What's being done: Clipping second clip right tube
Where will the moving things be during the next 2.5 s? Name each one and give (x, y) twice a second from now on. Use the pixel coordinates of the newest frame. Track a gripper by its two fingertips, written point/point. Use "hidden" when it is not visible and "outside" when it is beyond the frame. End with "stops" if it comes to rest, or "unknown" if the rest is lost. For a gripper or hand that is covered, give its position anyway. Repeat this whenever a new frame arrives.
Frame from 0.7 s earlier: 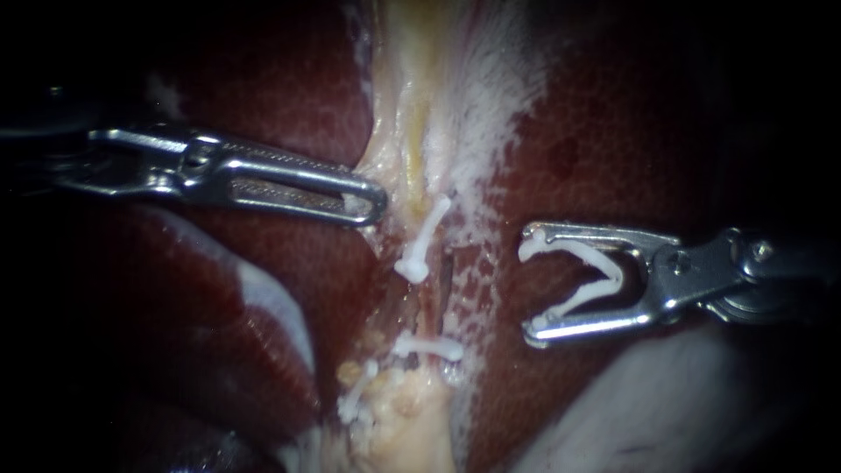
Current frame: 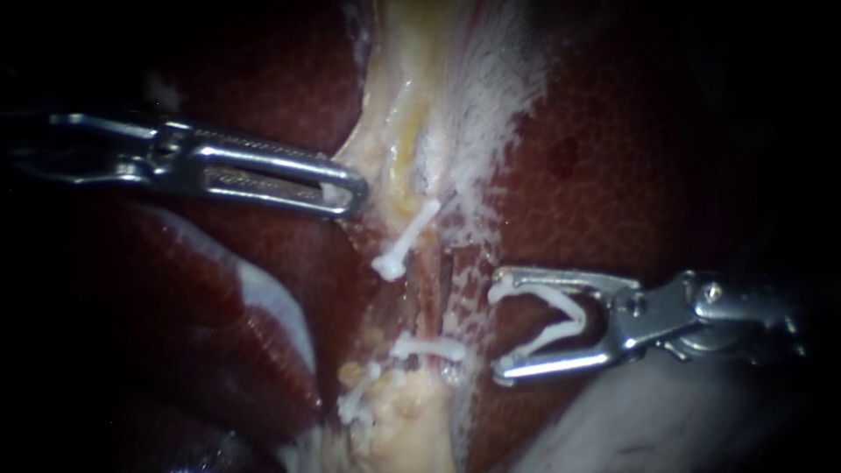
white surgical clip: (540, 319) (482, 336) (461, 350) (439, 364) (439, 362) (442, 353)
gallbladder with clipped duct: (405, 124) (386, 130) stops
left gripper: (365, 196)/(360, 189) (342, 202)/(336, 196) (341, 208)/(336, 201) stops
right gripper: (495, 276)/(497, 376) (443, 298)/(442, 384) (422, 313)/(417, 396) (402, 328)/(392, 409) (401, 336)/(393, 395) (398, 342)/(393, 367)

